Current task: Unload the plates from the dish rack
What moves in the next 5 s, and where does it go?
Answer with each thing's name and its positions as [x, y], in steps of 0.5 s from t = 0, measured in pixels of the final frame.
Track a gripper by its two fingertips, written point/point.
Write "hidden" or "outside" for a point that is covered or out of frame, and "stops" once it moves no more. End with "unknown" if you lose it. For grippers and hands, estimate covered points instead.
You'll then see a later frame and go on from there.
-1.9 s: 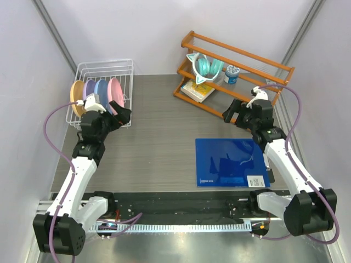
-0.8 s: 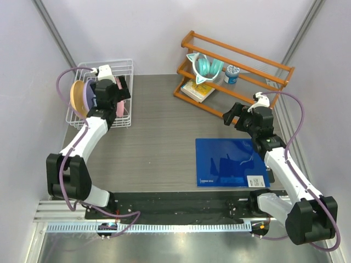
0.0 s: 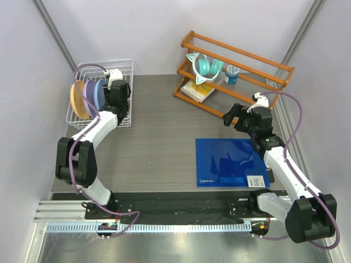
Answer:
pink plate: [115, 96] [114, 98] [109, 92] [114, 88] [153, 108] [176, 119] [178, 123] [179, 128] [176, 133] stops
robot's left gripper: [108, 97]/[114, 96] [108, 100]/[108, 100] [102, 93]/[102, 93] [104, 87]/[104, 87] [137, 106]/[138, 106] [157, 119]/[158, 119] [148, 121]/[161, 120] [117, 114]/[138, 109] [97, 115]/[118, 108] [91, 114]/[110, 107] [90, 107]/[105, 101]
robot's right gripper: [224, 116]/[241, 121] [224, 117]/[240, 121] [222, 118]/[238, 122] [218, 120]/[233, 123] [196, 122]/[209, 123] [188, 124]/[199, 125] [197, 126]/[197, 126] [196, 131]/[196, 131] [191, 136]/[193, 136] [195, 134]/[205, 135] [201, 132]/[211, 131]

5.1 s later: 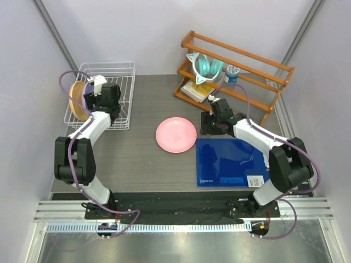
blue plate: [103, 100] [100, 98] [98, 94] [100, 94] [118, 88] [159, 115] [166, 121] [173, 123] [174, 128] [176, 131] [176, 134]
robot's left gripper: [90, 108]/[104, 102] [93, 106]/[94, 106] [90, 103]/[91, 103] [92, 99]/[92, 99] [104, 99]/[105, 99] [144, 124]/[144, 123] [152, 130]/[153, 130] [132, 128]/[150, 124] [112, 122]/[132, 116] [108, 123]/[129, 117] [105, 123]/[126, 118]
robot's right gripper: [201, 132]/[212, 132] [202, 134]/[213, 133] [202, 134]/[213, 134] [202, 134]/[213, 133] [195, 125]/[205, 125] [183, 121]/[192, 121] [184, 126]/[185, 126] [192, 128]/[193, 128] [192, 131]/[193, 131] [190, 133]/[194, 134] [193, 134]/[201, 135]

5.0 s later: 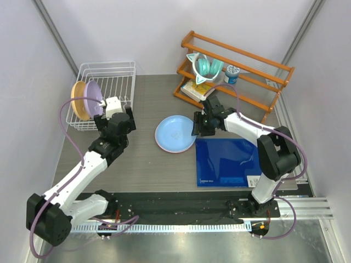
purple plate: [93, 100] [93, 100] hidden hidden hidden [93, 99] [95, 101] [95, 96] [114, 97] [153, 111] [168, 123]
orange plate: [81, 101] [81, 101] [81, 101] [81, 101] [81, 101] [84, 104] [86, 107] stops
white wire dish rack: [103, 96] [103, 96] [103, 96] [103, 96] [104, 96] [107, 100] [109, 103] stops
robot's left gripper: [105, 123]/[126, 118] [84, 111]/[103, 103] [78, 112]/[95, 105] [84, 106]/[89, 104] [84, 106]/[84, 106] [86, 105]/[86, 105] [86, 103]/[86, 103] [88, 100]/[88, 100] [89, 95]/[89, 95] [132, 112]/[133, 112] [150, 128]/[150, 128]
robot's right gripper: [193, 134]/[201, 135] [202, 128]/[212, 129] [205, 130]/[215, 130] [206, 131]/[215, 131] [206, 131]/[215, 132] [206, 132]/[215, 132] [206, 133]/[216, 133] [206, 133]/[215, 133] [206, 126]/[216, 126] [194, 123]/[203, 124] [188, 124]/[196, 124]

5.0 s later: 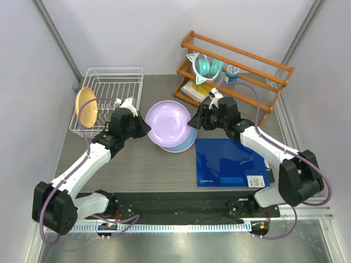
purple plate: [168, 123] [171, 125] [176, 125] [177, 130] stops
orange plate: [86, 107] [86, 107] [86, 107] [86, 107] [86, 107] hidden hidden hidden hidden [86, 99] [85, 98]
robot's left gripper: [150, 128]/[150, 127] [147, 129]/[154, 128] [115, 122]/[135, 118] [93, 125]/[113, 119] [74, 118]/[92, 109] [69, 117]/[86, 108] [75, 108]/[77, 108] [77, 109]/[78, 109] [77, 109]/[78, 109] [79, 106]/[80, 106] [79, 106]/[79, 106]
robot's right gripper: [188, 124]/[196, 124] [189, 126]/[189, 126] [194, 126]/[195, 126] [191, 129]/[197, 129] [199, 125]/[209, 125] [200, 131]/[210, 130] stops

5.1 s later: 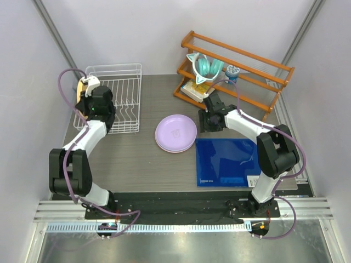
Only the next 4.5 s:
orange plate: [85, 98] [105, 89] [148, 104] [168, 117] [171, 122] [177, 121] [177, 129] [177, 132] stops
robot's left gripper: [78, 105]/[78, 105] [90, 101]/[90, 101] [133, 113]/[133, 113] [154, 125]/[154, 125] [149, 130]/[157, 128] [119, 127]/[139, 123] [113, 133]/[133, 129] [114, 133]/[135, 129] [115, 129]/[135, 125] [114, 126]/[135, 122]
robot's right gripper: [201, 131]/[212, 131] [206, 122]/[216, 121] [194, 121]/[203, 121] [185, 123]/[194, 123] [189, 125]/[190, 125] [194, 125]/[195, 125] [190, 130]/[194, 130] [196, 128]/[204, 128] [224, 126]/[238, 128] [236, 127]/[255, 132]

